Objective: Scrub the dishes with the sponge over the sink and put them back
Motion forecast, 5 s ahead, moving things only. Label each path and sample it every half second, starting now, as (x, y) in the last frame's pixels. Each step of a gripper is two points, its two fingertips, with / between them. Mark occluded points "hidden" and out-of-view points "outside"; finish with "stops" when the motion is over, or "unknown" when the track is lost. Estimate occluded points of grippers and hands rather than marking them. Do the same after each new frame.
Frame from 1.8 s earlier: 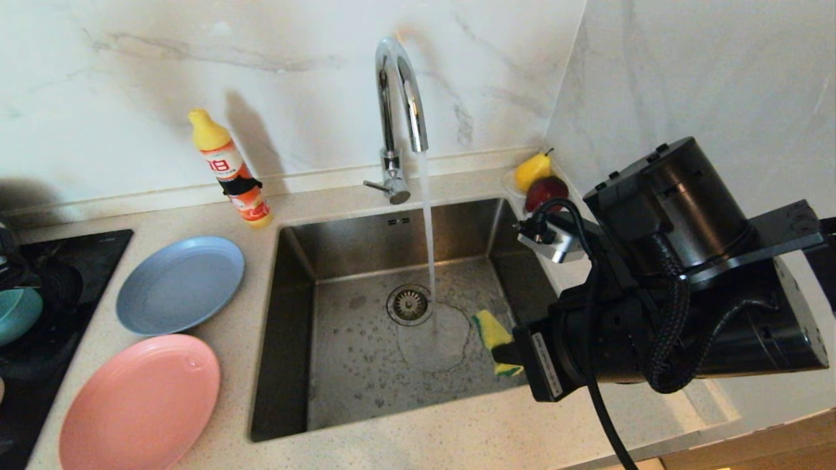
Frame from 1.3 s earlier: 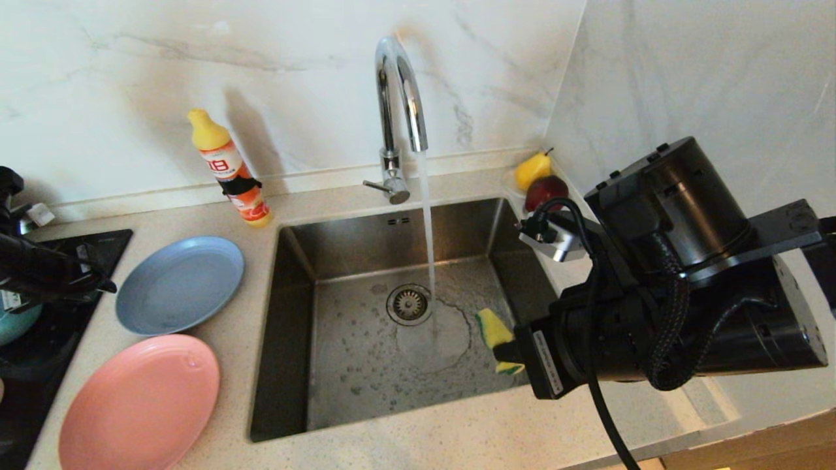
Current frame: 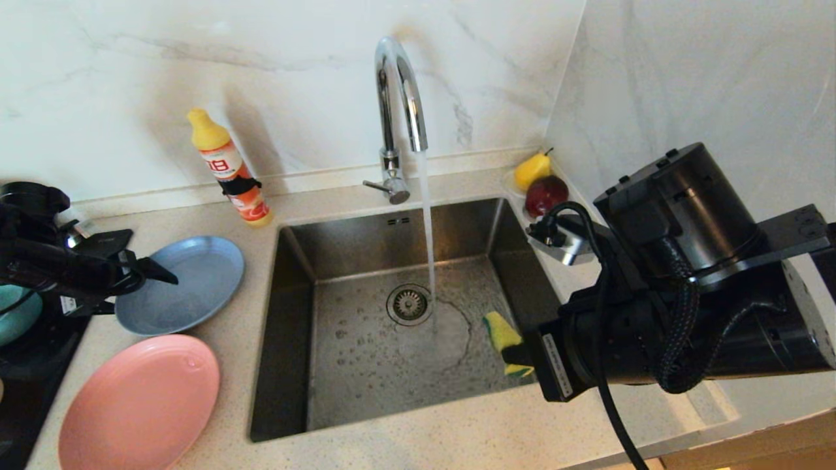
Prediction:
blue plate: (180, 286) (182, 285) (202, 275) (198, 275) (166, 263) (124, 241) (112, 262) (159, 285) (263, 275) (360, 250) (402, 253)
yellow and green sponge: (508, 345) (511, 345) (512, 343) (511, 343) (508, 342) (507, 342) (506, 345) (507, 345) (512, 339) (519, 333) (534, 328)
robot's left gripper: (121, 311)/(172, 281) (126, 309)/(170, 283) (148, 298)/(149, 297) (142, 295)/(143, 294) (101, 279)/(102, 279) (52, 255)/(52, 255) (22, 265)/(23, 264) (79, 274)/(80, 273) (197, 258)/(198, 258) (294, 238)/(294, 238) (339, 244)/(339, 244)
robot's right gripper: (511, 352)/(512, 351) (513, 352)/(514, 352) (513, 349)/(514, 348) (513, 349)/(514, 349) (510, 349)/(512, 348) (509, 349)/(510, 349) (509, 351)/(510, 351) (511, 353)/(512, 353) (512, 344)/(513, 344) (518, 339)/(520, 339) (536, 334)/(538, 334)

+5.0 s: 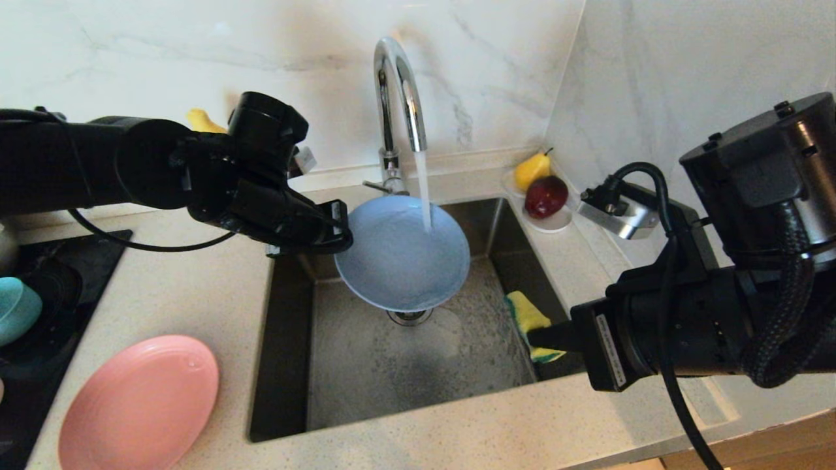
blue plate: (402, 253) (432, 262) (443, 279) (396, 262) (342, 232) (319, 226) (320, 239) (344, 274) (387, 311) (408, 323) (410, 329)
yellow and green sponge: (534, 328) (539, 327) (529, 322) (504, 324) (496, 343) (490, 351) (476, 353) (453, 362) (421, 398) (402, 414) (397, 391)
robot's left gripper: (339, 244)/(339, 244) (373, 255)/(374, 254) (383, 268)/(383, 268) (336, 245)/(337, 245) (269, 215)/(270, 215) (239, 198)/(240, 199) (238, 209)/(239, 209) (268, 257)/(268, 257) (315, 285)/(316, 286) (332, 285)/(333, 286) (339, 292)/(340, 292)
robot's right gripper: (536, 334)/(538, 334) (543, 335)/(545, 334) (533, 327)/(534, 326) (498, 329)/(499, 328) (497, 349)/(499, 348) (500, 361)/(501, 361) (492, 359)/(493, 358) (456, 369)/(457, 368) (423, 399)/(424, 398) (388, 448)/(390, 447) (371, 431)/(373, 430)

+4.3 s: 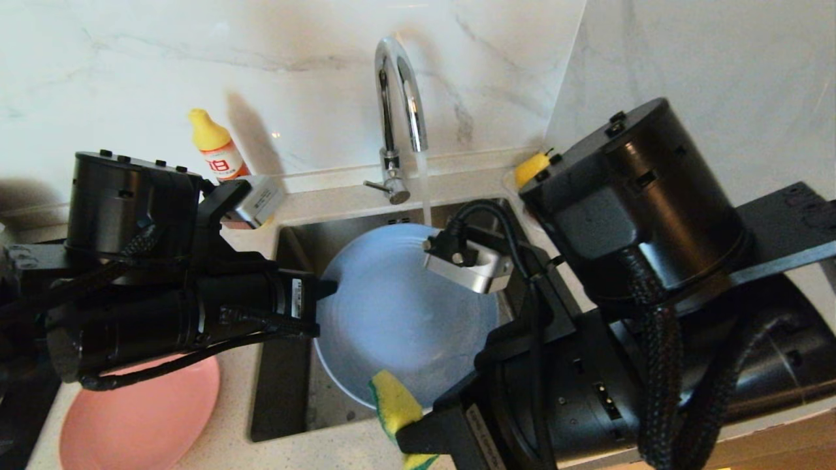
blue plate: (406, 320) (409, 326) (412, 333) (414, 339) (412, 345) (411, 351) (408, 359) (408, 356) (407, 352) (406, 358) (405, 365)
yellow and green sponge: (404, 424) (399, 401) (395, 379) (394, 358) (402, 344) (412, 327) (414, 310) (392, 351) (413, 378) (412, 353) (412, 327)
robot's left gripper: (328, 285)/(329, 285) (336, 289)/(337, 289) (338, 296)/(339, 297) (333, 304)/(334, 304) (331, 309)/(332, 309) (330, 315)/(331, 315) (327, 321)/(328, 321) (326, 316)/(326, 316) (325, 314)/(326, 314) (325, 319)/(326, 319) (325, 324)/(326, 324)
robot's right gripper: (404, 431)/(405, 430) (372, 447)/(374, 446) (379, 403)/(381, 402) (389, 359)/(391, 359) (405, 345)/(407, 345) (426, 316)/(427, 315) (424, 298)/(426, 298) (396, 346)/(397, 346) (436, 366)/(437, 365) (463, 307)/(465, 307) (427, 309)/(428, 309)

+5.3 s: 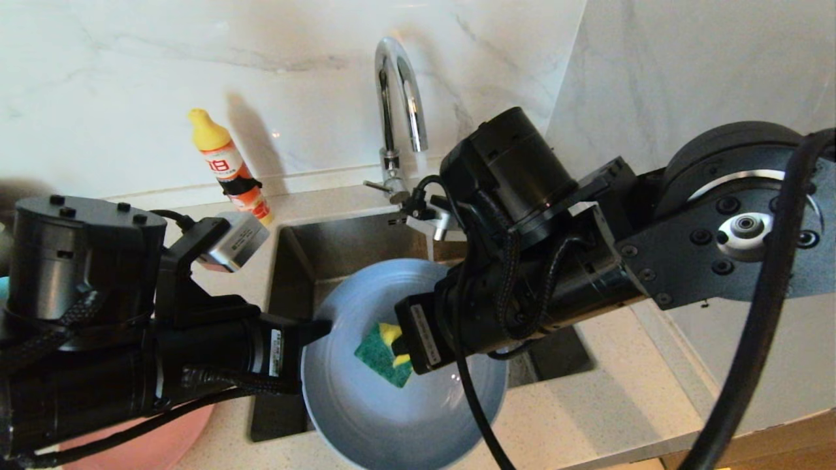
blue plate: (404, 366) (403, 365) (402, 364) (403, 367) (409, 333) (433, 281) (444, 265) (436, 272) (380, 268) (334, 247) (316, 232)
yellow and green sponge: (388, 354) (415, 365) (443, 376) (448, 313) (487, 248) (561, 235) (581, 249) (578, 263) (565, 296) (550, 308) (541, 313)
robot's left gripper: (323, 325)/(324, 326) (321, 326)/(321, 326) (321, 325)/(322, 326) (321, 332)/(322, 332) (331, 312)/(332, 312) (368, 271)/(369, 271) (387, 259)/(387, 259) (383, 264)/(383, 264) (323, 259)/(324, 259) (272, 230)/(273, 230) (260, 216)/(261, 216)
robot's right gripper: (401, 343)/(403, 342) (427, 382)/(428, 381) (458, 366)/(460, 365) (455, 309)/(456, 309) (496, 244)/(497, 244) (571, 229)/(572, 229) (589, 249)/(590, 249) (585, 263)/(586, 263) (573, 302)/(574, 302) (559, 315)/(560, 314) (546, 319)/(547, 319)

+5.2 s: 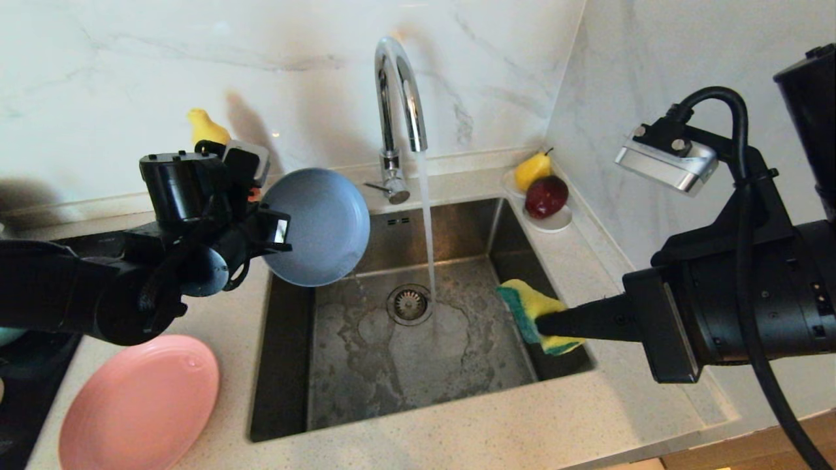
blue plate: (312, 227) (306, 235) (299, 244) (262, 253) (168, 270) (118, 285) (113, 285) (123, 275) (135, 267) (149, 264) (161, 261)
yellow and green sponge: (538, 316) (541, 320) (543, 324) (546, 330) (549, 339) (547, 342) (543, 347) (539, 354) (537, 358) stops
robot's left gripper: (258, 207)/(259, 207) (259, 207)/(260, 207) (262, 224)/(263, 224) (189, 252)/(190, 252) (78, 293)/(79, 292) (28, 313)/(28, 312) (38, 319)/(39, 318) (55, 302)/(55, 301) (90, 290)/(90, 290) (115, 285)/(116, 284) (109, 292)/(123, 279)
robot's right gripper: (546, 321)/(547, 320) (544, 320)/(546, 320) (547, 318)/(548, 318) (551, 334)/(552, 334) (554, 344)/(555, 343) (553, 347)/(554, 346) (547, 351)/(548, 351) (546, 361)/(547, 361) stops

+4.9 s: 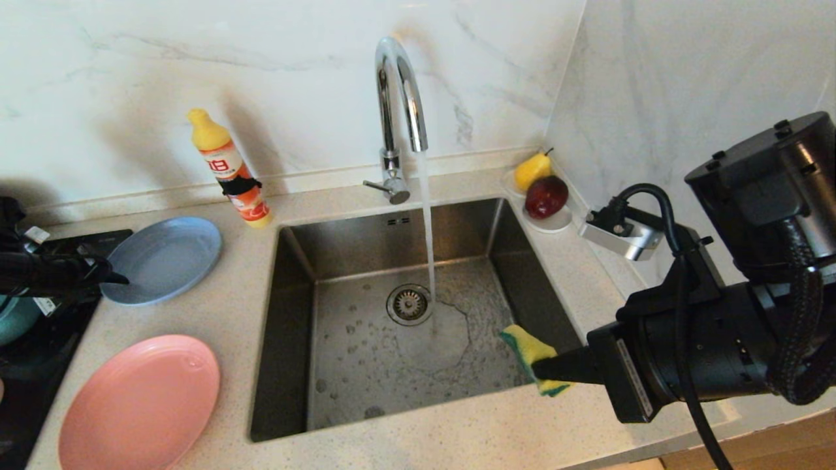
pink plate: (140, 409) (140, 409) (140, 409) (140, 409) (140, 409) (140, 409) (140, 409) (144, 409) (168, 396) (180, 361) (178, 354)
robot's left gripper: (112, 291)/(122, 282) (82, 281)/(115, 250) (71, 287)/(72, 286) (61, 363)/(69, 360) (53, 392)/(95, 371) (74, 400)/(120, 367) (84, 400)/(132, 367) (96, 396)/(132, 372) (115, 385)/(116, 385) (111, 379)/(112, 379) (91, 363)/(91, 363)

